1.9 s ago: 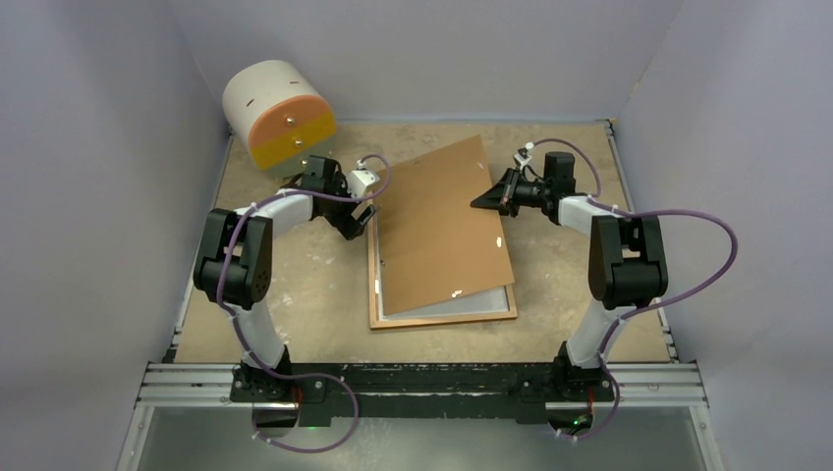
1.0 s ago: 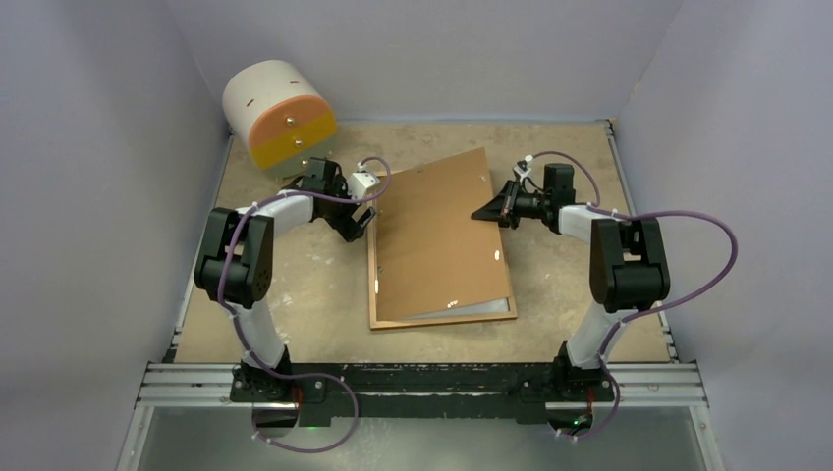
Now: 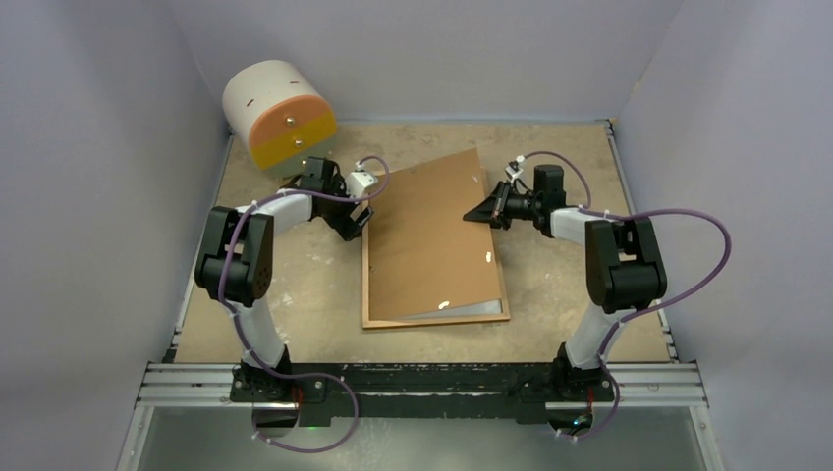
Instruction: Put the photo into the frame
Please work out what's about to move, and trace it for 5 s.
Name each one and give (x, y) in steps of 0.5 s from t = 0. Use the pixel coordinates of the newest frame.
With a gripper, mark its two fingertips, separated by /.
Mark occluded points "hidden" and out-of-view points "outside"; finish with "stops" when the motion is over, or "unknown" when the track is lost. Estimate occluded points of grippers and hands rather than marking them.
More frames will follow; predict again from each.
brown backing board: (432, 237) (421, 241) (420, 246) stops
robot's left gripper: (341, 211)/(361, 234) (331, 210)/(351, 233) (331, 213)/(350, 235) (330, 214)/(350, 237) (326, 211)/(347, 234) (331, 223)/(349, 239) (285, 209)/(315, 226) (312, 232)/(333, 243) (339, 235)/(354, 246) (348, 242)/(355, 247) (350, 243)/(354, 246)
robot's right gripper: (463, 218)/(463, 218) (452, 224)/(455, 227) (441, 231)/(466, 241) (452, 227)/(484, 235) (451, 206)/(481, 215) (396, 234)/(424, 235) (370, 253)/(397, 247) (363, 258)/(388, 250) (360, 269)/(379, 261) (356, 273)/(374, 266) (347, 270)/(364, 263)

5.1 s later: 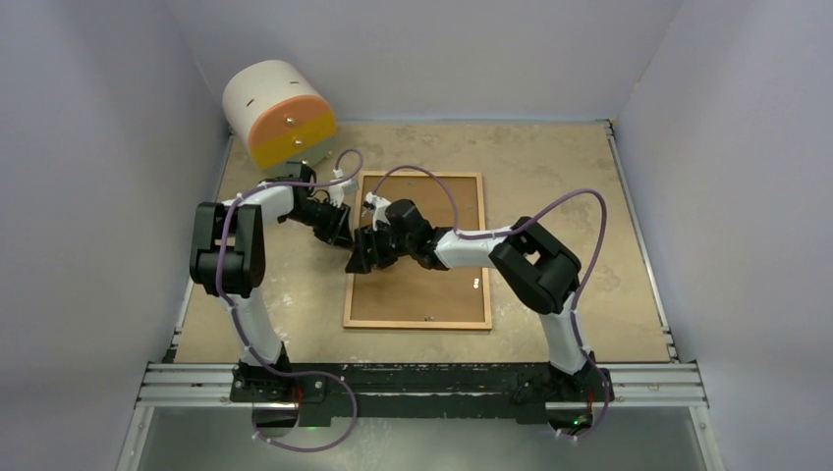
robot's left gripper: (350, 244)/(354, 246) (350, 244)/(354, 246) (344, 236)/(348, 238) (344, 227)/(347, 228) (347, 232)/(350, 233) stops
robot's right gripper: (347, 270)/(363, 263) (342, 275)/(357, 269) (344, 264)/(361, 258) (355, 220)/(373, 219) (351, 219)/(367, 220) (348, 213)/(363, 214) (347, 211)/(362, 212) (349, 197)/(364, 200) (355, 208)/(369, 210) stops

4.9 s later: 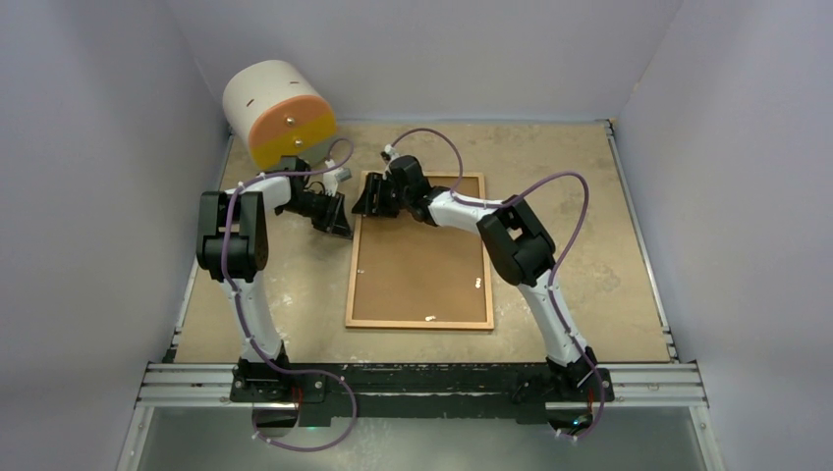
robot's left gripper: (351, 234)/(354, 235) (351, 234)/(354, 235) (351, 234)/(354, 235) (351, 234)/(354, 235) (351, 234)/(354, 235) (351, 234)/(354, 235) (351, 234)/(353, 235) (344, 242)/(347, 244) (349, 254)/(352, 258) (394, 288)/(395, 297) (390, 271)/(391, 296)
robot's right gripper: (354, 211)/(367, 213) (356, 211)/(369, 214) (356, 211)/(370, 215) (353, 209)/(367, 214) (355, 211)/(368, 217) (351, 209)/(365, 216) (347, 207)/(363, 215) (415, 164)/(439, 176) (465, 192)/(491, 209) (432, 164)/(457, 177) (400, 180)/(425, 186)

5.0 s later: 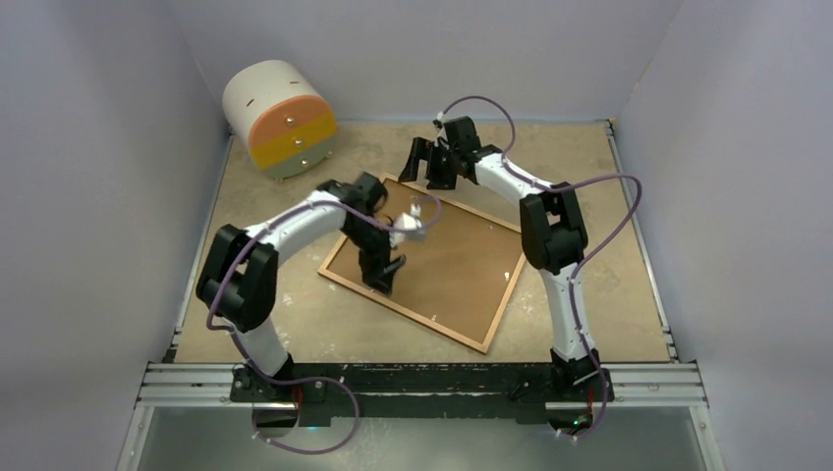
robot's left gripper: (389, 268)/(391, 293) (311, 210)/(327, 223) (313, 226)/(326, 237) (317, 245)/(326, 259) (314, 255)/(323, 271) (327, 253)/(332, 258) stops
robot's right gripper: (400, 180)/(426, 186) (489, 205)/(520, 219) (503, 252)/(531, 270) (483, 220)/(508, 236) (483, 191)/(510, 206) (389, 225)/(413, 231) (334, 253)/(354, 256) (329, 258)/(348, 260) (325, 255)/(342, 259) (322, 255)/(338, 259) (327, 247)/(345, 251)

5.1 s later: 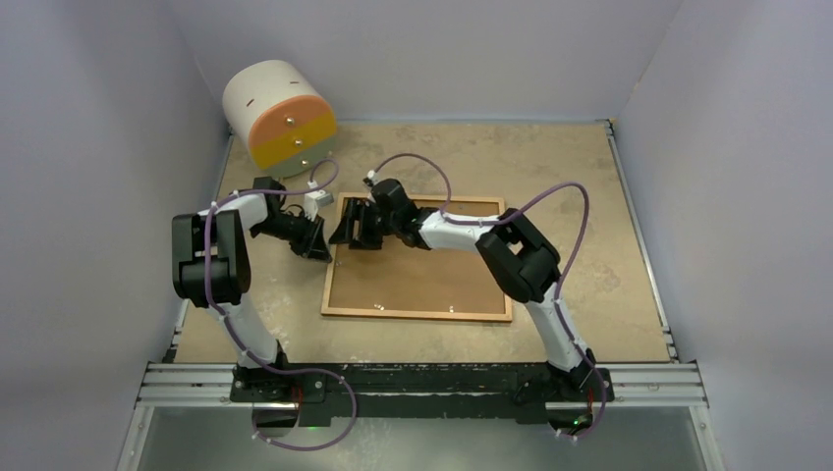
robot's left gripper: (328, 257)/(330, 258) (328, 257)/(330, 258) (328, 257)/(330, 258) (328, 257)/(330, 259) (327, 258)/(329, 260) (313, 257)/(317, 263) (323, 282)/(325, 289) (356, 307)/(355, 315) (368, 240)/(373, 264) (298, 237)/(305, 246) (305, 243)/(310, 249)
robot's right gripper: (332, 240)/(349, 245) (335, 262)/(351, 265) (326, 267)/(340, 269) (324, 262)/(338, 264) (322, 262)/(340, 264) (407, 202)/(432, 213) (493, 197)/(516, 218) (444, 160)/(468, 174) (412, 156)/(439, 168) (466, 210)/(493, 225) (461, 247)/(486, 264)

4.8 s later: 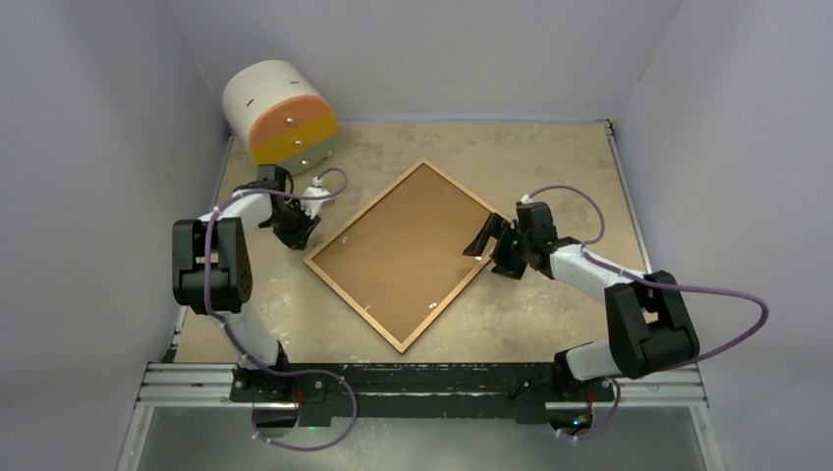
robot's left gripper: (300, 242)/(305, 247) (326, 257)/(330, 263) (328, 260)/(334, 268) (338, 269)/(340, 271) stops
robot's right gripper: (465, 252)/(491, 268) (466, 223)/(490, 240) (464, 201)/(488, 214) (390, 239)/(412, 246) (353, 258)/(373, 261) (347, 261)/(365, 264) (344, 260)/(361, 262) stops

